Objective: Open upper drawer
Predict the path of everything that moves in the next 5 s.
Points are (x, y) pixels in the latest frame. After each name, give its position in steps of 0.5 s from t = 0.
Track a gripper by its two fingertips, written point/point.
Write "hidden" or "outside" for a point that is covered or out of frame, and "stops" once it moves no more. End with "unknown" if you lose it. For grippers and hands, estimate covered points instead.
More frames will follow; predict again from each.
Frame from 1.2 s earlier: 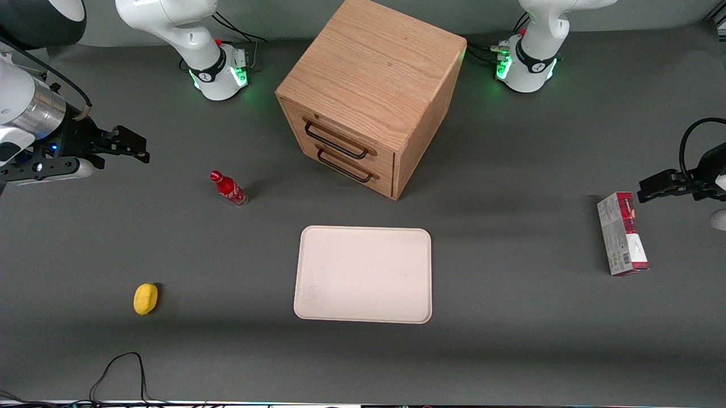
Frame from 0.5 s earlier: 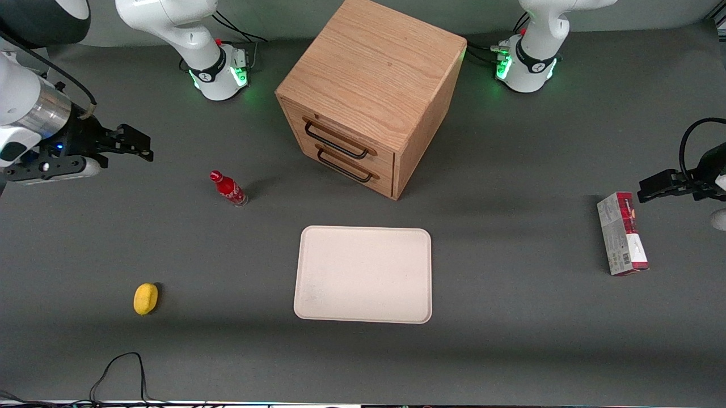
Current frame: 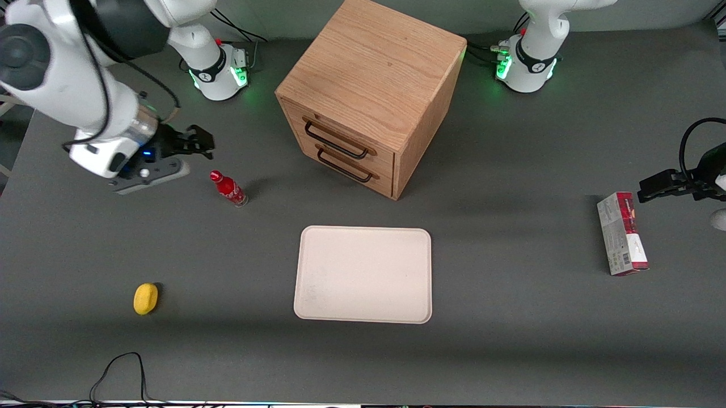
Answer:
wooden upper drawer: (363, 99) (363, 99) (363, 99) (363, 99) (363, 99) (363, 99) (363, 99) (360, 103) (352, 115) (344, 127) (335, 141)
gripper: (169, 169)/(209, 156) (239, 187)/(274, 167) (283, 177)/(313, 153) (302, 174)/(326, 146) (311, 170)/(333, 141) (317, 170)/(337, 141) (321, 177)/(338, 147) (313, 184)/(330, 154) (304, 196)/(322, 166) (295, 207)/(315, 178) (282, 222)/(304, 193)

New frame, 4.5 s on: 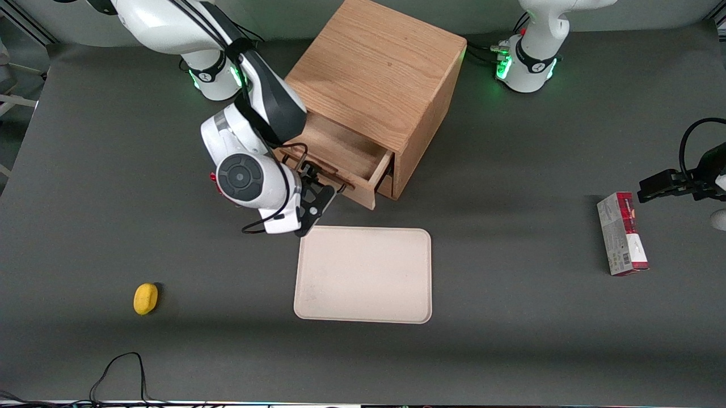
wooden upper drawer: (344, 128) (335, 142) (328, 152) (321, 162) (314, 173) (310, 179) stops
gripper: (294, 208)/(315, 179) (282, 222)/(304, 194) (274, 235)/(297, 207) (264, 248)/(287, 219) (251, 258)/(276, 230) (245, 266)/(270, 238) (236, 272)/(263, 244) (215, 261)/(244, 232) (173, 218)/(206, 192) (142, 180)/(181, 166) (116, 178)/(156, 167)

